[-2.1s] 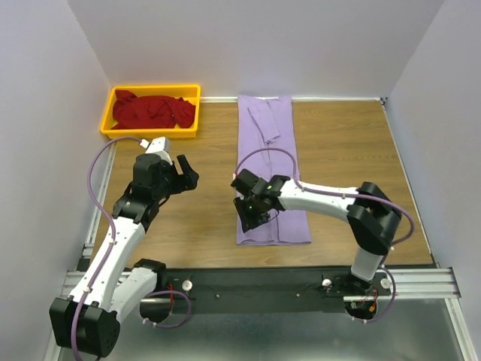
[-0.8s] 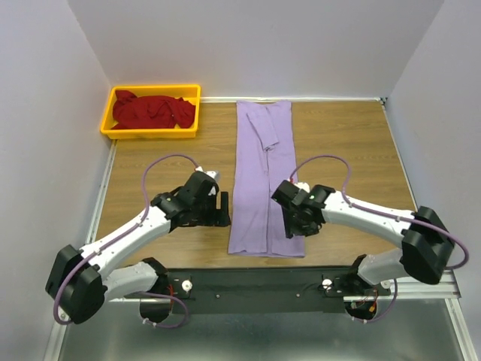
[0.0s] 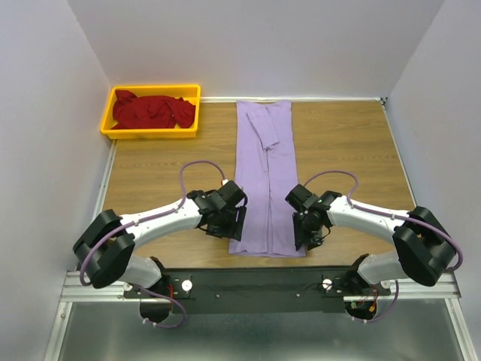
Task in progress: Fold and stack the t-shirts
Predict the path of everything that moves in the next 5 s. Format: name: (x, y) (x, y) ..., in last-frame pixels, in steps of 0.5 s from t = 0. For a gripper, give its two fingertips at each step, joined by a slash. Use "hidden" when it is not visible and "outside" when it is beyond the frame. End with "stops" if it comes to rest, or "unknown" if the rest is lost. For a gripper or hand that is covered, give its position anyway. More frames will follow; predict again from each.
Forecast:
lavender t-shirt: (266, 180) (266, 180) (266, 180) (266, 181) (264, 180) (264, 166) (264, 153) (264, 152) stops
robot's left gripper: (222, 237)/(241, 239) (227, 242)/(240, 244) (225, 245)/(234, 247) (232, 246)/(232, 246) (230, 251)/(230, 251) (235, 198)/(235, 198) (232, 158)/(232, 158) (232, 160)/(232, 160) (232, 158)/(232, 158) (232, 151)/(232, 151) (225, 156)/(234, 155)
robot's right gripper: (296, 248)/(308, 248) (299, 248)/(299, 248) (299, 248)/(299, 248) (299, 248)/(299, 248) (294, 249)/(294, 249) (294, 199)/(294, 199) (296, 157)/(296, 157) (293, 160)/(293, 160) (293, 157)/(293, 157) (293, 149)/(293, 149) (290, 150)/(297, 150)

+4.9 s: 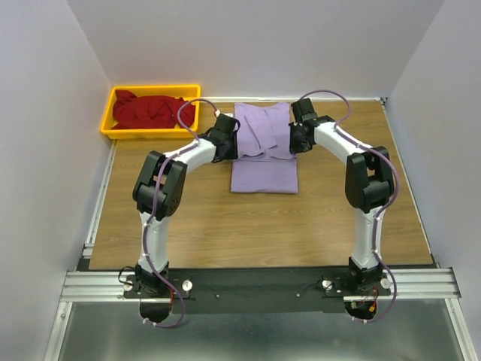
robot's left gripper: (227, 156)/(235, 155) (243, 163)/(245, 163) (249, 182)/(250, 182) (251, 183)/(251, 183) (242, 185)/(243, 185) (242, 192)/(242, 192) (235, 187)/(235, 187) (216, 169)/(222, 167) (225, 182)/(236, 180) (230, 187)/(243, 186) (228, 191)/(242, 191)
robot's right gripper: (291, 151)/(296, 151) (270, 159)/(276, 159) (265, 166)/(269, 166) (266, 131)/(271, 131) (273, 148)/(278, 148) (286, 186)/(288, 189) (262, 179)/(264, 182) (251, 194)/(254, 197) (281, 171)/(292, 173) (295, 191)/(307, 192) (295, 193)/(304, 193)

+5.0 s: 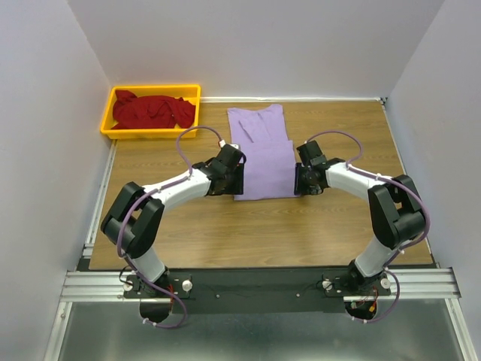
lavender t-shirt: (263, 155) (263, 155) (263, 155) (263, 155) (262, 160) (256, 184) (258, 215) (259, 194) (253, 178) (248, 171) (247, 169)
robot's left gripper: (228, 191)/(242, 191) (228, 193)/(242, 193) (229, 196)/(239, 196) (231, 196)/(239, 196) (236, 197)/(236, 197) (234, 234)/(234, 234) (234, 261)/(234, 261) (226, 203)/(226, 203) (218, 179)/(218, 179) (211, 171)/(211, 171) (208, 167)/(210, 167)
robot's right gripper: (295, 193)/(304, 193) (294, 194)/(295, 194) (294, 194)/(294, 194) (294, 194)/(294, 194) (294, 194)/(294, 194) (299, 226)/(299, 226) (306, 240)/(306, 240) (291, 178)/(291, 178) (281, 147)/(281, 147) (268, 139)/(268, 139) (263, 137)/(268, 136)

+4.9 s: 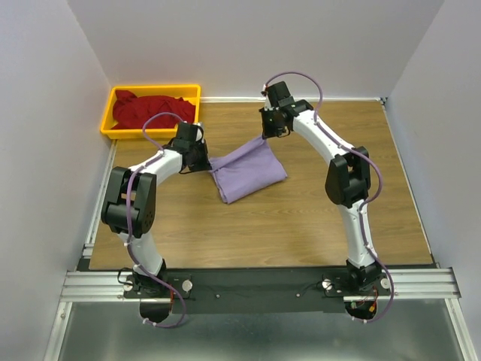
robot's left gripper: (210, 167)/(210, 167) (195, 155)/(205, 152) (225, 168)/(227, 167) (211, 155)/(211, 155) (209, 146)/(211, 144) (227, 187)/(229, 186) (207, 174)/(210, 171) (164, 151)/(183, 142) (150, 153)/(175, 145) stops
robot's right gripper: (263, 136)/(265, 136) (273, 137)/(281, 137) (248, 140)/(253, 140) (250, 135)/(252, 138) (263, 131)/(265, 135) (267, 173)/(269, 177) (260, 170)/(262, 173) (232, 186)/(235, 190) (239, 166)/(242, 169) (248, 178)/(253, 182) (278, 161)/(290, 160)

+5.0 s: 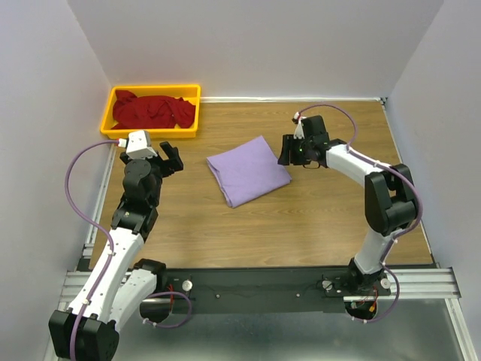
lavender t-shirt: (249, 171) (249, 171) (293, 159) (295, 158) (298, 157) (303, 155) (327, 142) (353, 127) (355, 125) stops
robot's right gripper: (278, 162)/(291, 161) (280, 169)/(283, 169) (322, 144)/(331, 143) (274, 152)/(288, 144) (262, 173)/(273, 165) (277, 169)/(277, 168) (309, 150)/(309, 150) (325, 123)/(326, 123) (306, 122)/(321, 116) (338, 139)/(348, 151) (346, 138)/(347, 152)

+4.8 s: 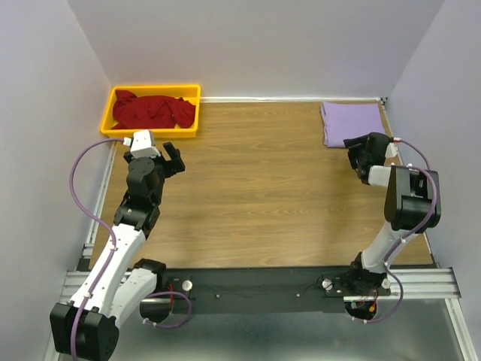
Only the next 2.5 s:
lavender t-shirt: (355, 125) (356, 121) (357, 117) stops
robot's left gripper: (152, 156)/(178, 149) (154, 157)/(179, 151) (156, 159)/(181, 153) (153, 157)/(178, 150) (148, 155)/(174, 149) (122, 166)/(148, 155)
robot's right gripper: (345, 140)/(349, 153) (350, 137)/(350, 145) (354, 128)/(354, 134) (351, 130)/(355, 146) (368, 132)/(388, 147) (363, 157)/(388, 167)

